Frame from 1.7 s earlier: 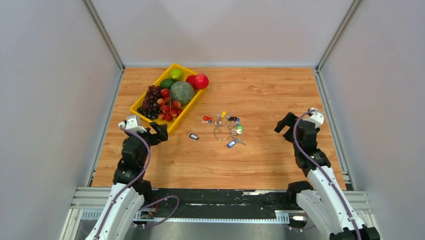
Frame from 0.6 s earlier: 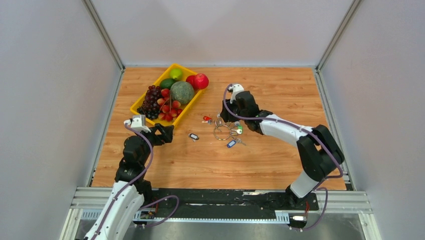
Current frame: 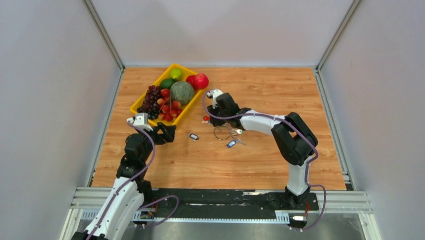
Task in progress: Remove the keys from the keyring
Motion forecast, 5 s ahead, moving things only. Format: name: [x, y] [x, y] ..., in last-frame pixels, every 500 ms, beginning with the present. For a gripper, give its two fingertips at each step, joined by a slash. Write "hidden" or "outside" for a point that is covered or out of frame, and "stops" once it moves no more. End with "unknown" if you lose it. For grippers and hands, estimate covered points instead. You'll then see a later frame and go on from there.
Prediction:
metal keyring with tagged keys: [227, 129] [227, 130] [223, 135] [215, 143] [214, 147] [215, 153] [211, 156] [211, 156] [210, 157] [208, 146] [208, 144]
key with red tag: [208, 120] [208, 120] [208, 124] [208, 133] [209, 138] [207, 144] [206, 147] [206, 148] [205, 146] [200, 140] [198, 140]
robot's left gripper: [159, 126]/[174, 125] [159, 126]/[175, 125] [167, 126]/[181, 126] [171, 121]/[183, 128] [196, 135]/[203, 147] [200, 138]/[205, 150] [204, 141]/[207, 153] [207, 145]/[208, 149] [207, 146]/[207, 146] [205, 129]/[205, 129] [196, 140]/[196, 140]
robot's right gripper: [211, 121]/[215, 119] [215, 122]/[216, 122] [214, 124]/[214, 124] [209, 127]/[209, 127] [209, 132]/[209, 132] [208, 138]/[208, 138] [205, 143]/[205, 143] [205, 143]/[205, 143] [206, 141]/[207, 139] [215, 141]/[220, 134] [213, 144]/[220, 134]

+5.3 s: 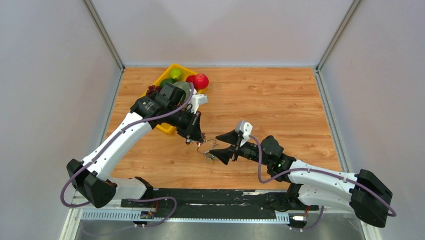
metal keyring with tagged keys: [208, 149] [203, 152] [210, 148] [209, 154] [207, 151] [210, 150] [211, 155] [210, 155] [206, 159] [206, 156] [208, 150]
key with red tag: [199, 143] [202, 143] [203, 144] [203, 144] [203, 144] [204, 146] [202, 152] [201, 152] [201, 151] [204, 147] [205, 143]
robot's left gripper: [203, 141]/[203, 141] [207, 142]/[207, 142] [208, 143]/[208, 143] [208, 142]/[208, 142] [208, 144]/[208, 144] [208, 145]/[208, 145] [205, 151]/[205, 151] [204, 151]/[204, 151] [205, 150]/[205, 150] [207, 146]/[207, 146] [209, 139]/[209, 139]
robot's right gripper: [209, 151]/[215, 138] [208, 151]/[212, 139] [205, 151]/[208, 140] [205, 149]/[207, 141] [205, 145]/[206, 141] [207, 141]/[207, 140] [208, 141]/[208, 141] [205, 144]/[207, 141] [201, 148]/[203, 143] [202, 152]/[206, 144] [210, 147]/[218, 137]

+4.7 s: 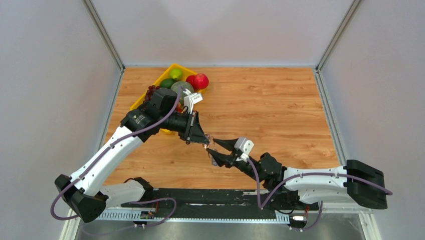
metal keyring with tagged keys: [212, 152] [204, 148] [205, 148] [210, 148] [212, 148] [214, 148] [214, 151] [224, 145] [227, 144] [225, 145] [213, 143]
key with red tag: [205, 144] [205, 141] [207, 142] [208, 143] [208, 143] [209, 146] [208, 151] [201, 151] [188, 144] [179, 138] hidden
robot's left gripper: [209, 141]/[209, 141] [210, 138]/[210, 138] [211, 140]/[211, 140] [212, 142]/[212, 142] [212, 143]/[212, 143] [212, 143]/[212, 143] [211, 150]/[211, 150] [201, 148]/[201, 148] [186, 142]/[186, 142] [174, 126]/[192, 128] [191, 126]/[203, 135]
robot's right gripper: [207, 149]/[213, 140] [210, 147]/[218, 137] [208, 148]/[216, 139] [207, 142]/[212, 136] [209, 139]/[210, 138] [214, 137]/[214, 137] [213, 141]/[213, 141] [226, 133]/[226, 133] [228, 133]/[228, 133] [224, 132]/[224, 132] [212, 132]/[212, 132]

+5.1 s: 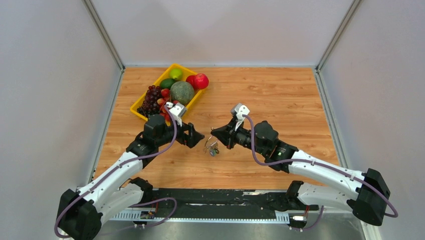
metal keyring with tagged keys: [211, 143] [209, 140] [210, 139] [210, 139] [210, 141] [210, 140] [209, 141] [211, 135] [211, 126] stops
robot's left gripper: [191, 127]/[203, 135] [197, 124]/[207, 135] [199, 124]/[207, 136] [199, 124]/[207, 136] [207, 135]/[207, 135] [205, 136]/[205, 136] [207, 139]/[207, 139] [201, 129]/[206, 140] [201, 130]/[206, 140] [203, 128]/[207, 140] [204, 132]/[206, 136]
robot's right gripper: [212, 132]/[212, 132] [210, 130]/[210, 130] [210, 127]/[210, 127] [208, 126]/[208, 126] [206, 126]/[211, 122] [213, 135]/[221, 122] [209, 133]/[210, 129] [211, 128]/[211, 128] [212, 112]/[212, 112] [212, 113]/[212, 113] [211, 115]/[211, 115]

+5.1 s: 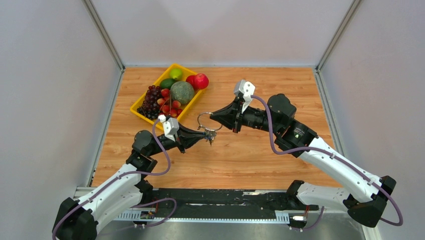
metal keyring with tagged keys: [210, 127] [213, 127] [213, 131] [200, 133] [200, 142] [203, 153] [211, 154] [210, 154] [205, 156] [207, 158] [208, 155]
robot's left gripper: [205, 134]/[205, 134] [202, 133]/[202, 133] [198, 130]/[198, 130] [194, 129]/[194, 129] [197, 139]/[197, 139] [197, 142]/[197, 142] [197, 144]/[197, 144] [196, 142]/[196, 142] [198, 140]/[201, 147] [198, 134]/[204, 146] [201, 134]/[206, 146]
robot's right gripper: [211, 115]/[211, 115] [214, 116]/[214, 115] [220, 120]/[220, 119] [218, 133]/[223, 128] [208, 145]/[211, 133] [204, 151]/[204, 139] [201, 146]/[201, 144] [200, 145]/[200, 145] [202, 144]/[202, 144] stops

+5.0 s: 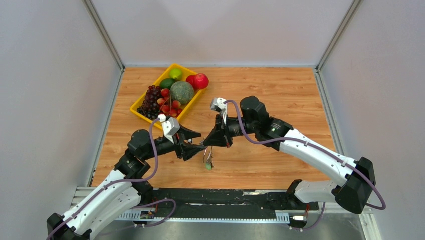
metal keyring with tagged keys: [208, 155] [205, 154] [206, 153] [207, 150] [202, 144] [198, 149] [203, 148] [202, 146] [207, 144] [209, 146] [205, 150]
robot's left gripper: [201, 134]/[206, 146] [199, 134]/[204, 143] [203, 135]/[207, 145] [206, 138]/[206, 138] [198, 135]/[198, 135] [191, 145]/[191, 145] [197, 145]/[197, 145] [200, 143]/[200, 143] [202, 143]/[202, 143] stops
robot's right gripper: [204, 144]/[204, 144] [204, 143]/[204, 143] [203, 142]/[203, 142] [204, 141]/[204, 140] [209, 146]/[211, 139] [211, 144]/[214, 136] [207, 151]/[211, 135] [199, 153]/[208, 136] [196, 151]/[207, 133] [196, 150]/[202, 134] [200, 141]/[202, 137]

